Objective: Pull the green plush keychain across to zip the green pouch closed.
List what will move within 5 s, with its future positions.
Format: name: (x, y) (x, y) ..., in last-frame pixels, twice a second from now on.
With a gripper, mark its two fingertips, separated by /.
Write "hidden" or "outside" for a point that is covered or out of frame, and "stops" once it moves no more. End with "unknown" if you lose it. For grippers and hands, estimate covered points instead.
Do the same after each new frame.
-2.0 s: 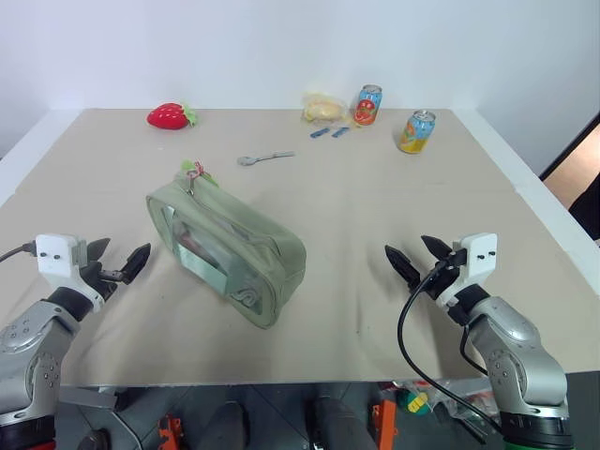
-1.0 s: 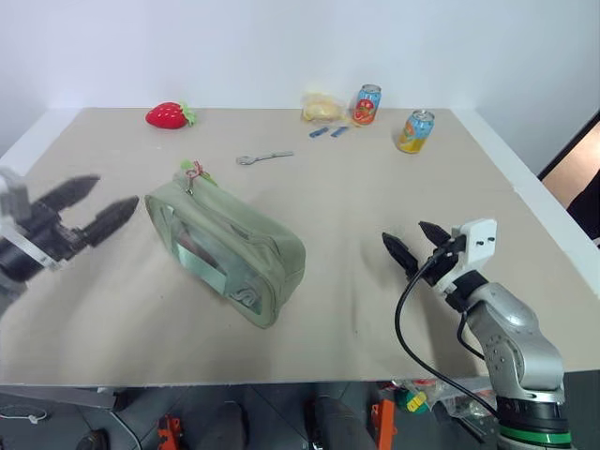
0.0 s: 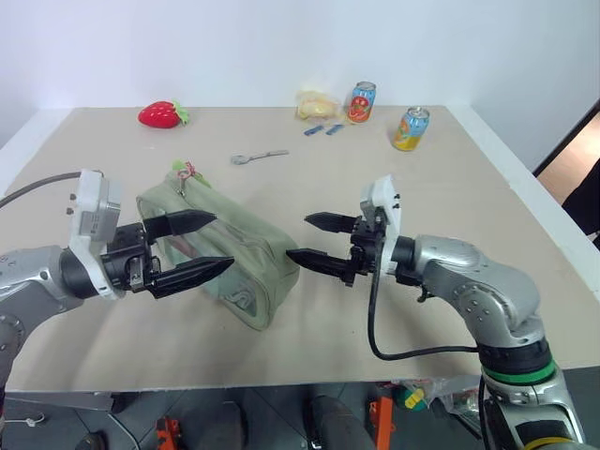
green pouch with clear window: (219, 247) (216, 247) (235, 238) (289, 215) (299, 215) (295, 213) (296, 214) (296, 215) (294, 220) stops
green plush keychain: (188, 175) (184, 174) (194, 172) (228, 165) (236, 164) (234, 164) (235, 164) (236, 164) (227, 178) (225, 179) (223, 181)
left gripper: (217, 217)/(234, 260) (222, 209)/(240, 256) (225, 206)/(245, 251) (235, 209)/(256, 254) (243, 215)/(263, 258) (255, 224)/(272, 271) (253, 222)/(270, 268) (251, 220)/(269, 265) (242, 215)/(262, 257) (213, 188)/(237, 224) (180, 158)/(212, 179)
right gripper: (304, 218)/(285, 252) (294, 233)/(282, 253) (309, 228)/(301, 238) (363, 185)/(357, 194) (393, 124)/(375, 158) (379, 190)/(358, 223) (373, 199)/(356, 220) (367, 208)/(354, 217) stops

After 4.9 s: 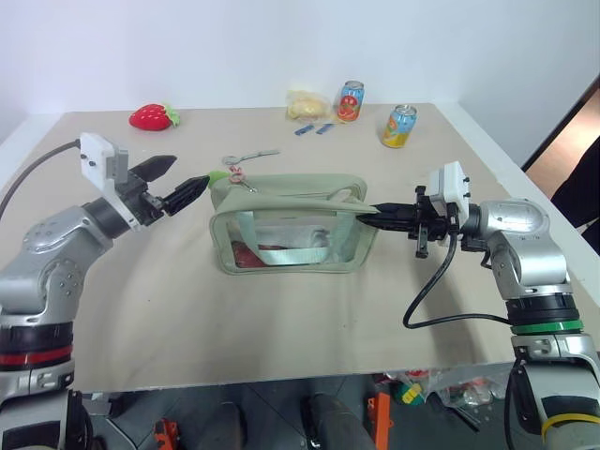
green plush keychain: (222, 181) (226, 183) (231, 186) (238, 193) (243, 196) (247, 185) (260, 151) (292, 191) (288, 191) (285, 190) (283, 190)
left gripper: (176, 157)/(210, 177) (194, 161)/(219, 184) (212, 165)/(229, 191) (224, 183)/(232, 198) (229, 194)/(231, 200) (232, 184)/(234, 190) (238, 147)/(243, 156) (272, 179)/(275, 189) (251, 169)/(255, 200) (223, 159)/(232, 205) (197, 191)/(223, 222)

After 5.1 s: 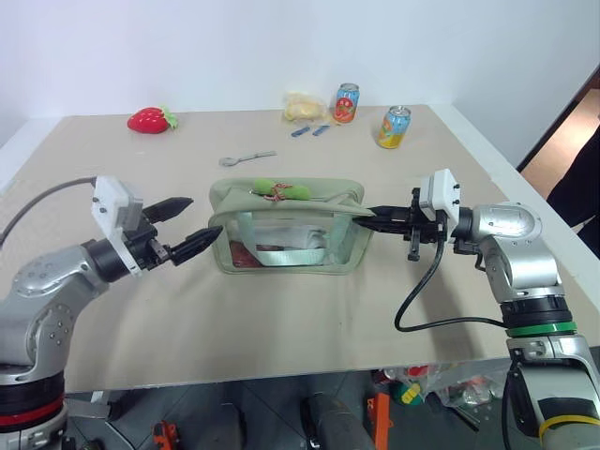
green pouch with clear window: (289, 225) (289, 225) (292, 225) (298, 226) (301, 226) (302, 227) (304, 226) (316, 215) stops
green plush keychain: (282, 189) (282, 189) (284, 188) (289, 188) (291, 189) (292, 189) (291, 182) (294, 148) (308, 137) (319, 140) (345, 137)
left gripper: (194, 200)/(223, 227) (215, 214)/(226, 223) (219, 216)/(227, 221) (225, 217)/(232, 221) (226, 217)/(234, 221) (228, 217)/(235, 221) (231, 214)/(238, 217) (241, 202)/(247, 206) stops
right gripper: (362, 209)/(352, 219) (362, 208)/(352, 218) (364, 189)/(356, 228) (314, 153)/(305, 195) (295, 169)/(287, 202) (296, 184)/(289, 198) (300, 174)/(293, 187) (305, 143)/(298, 154) (320, 134)/(313, 144) (329, 137)/(322, 147) (355, 135)/(348, 144)

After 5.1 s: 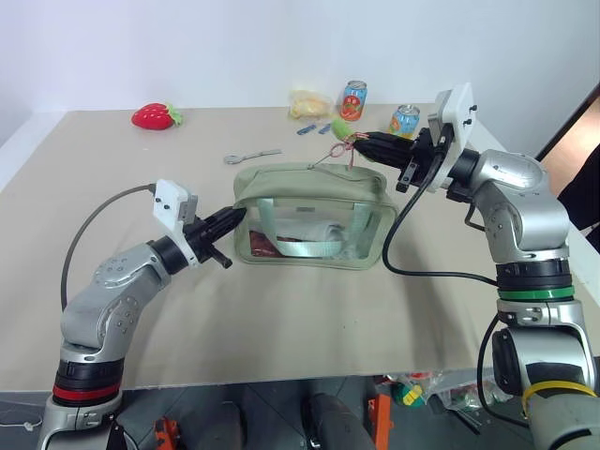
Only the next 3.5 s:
green plush keychain: (350, 136) (366, 145) (384, 145) (408, 153) (429, 177) hidden hidden hidden
right gripper: (360, 134)/(352, 143) (375, 143)/(369, 153) (393, 144)/(386, 153) (417, 153)/(410, 161) (428, 185)/(421, 191) (394, 220)/(389, 226) (387, 232)/(382, 238) (394, 220)/(383, 237)

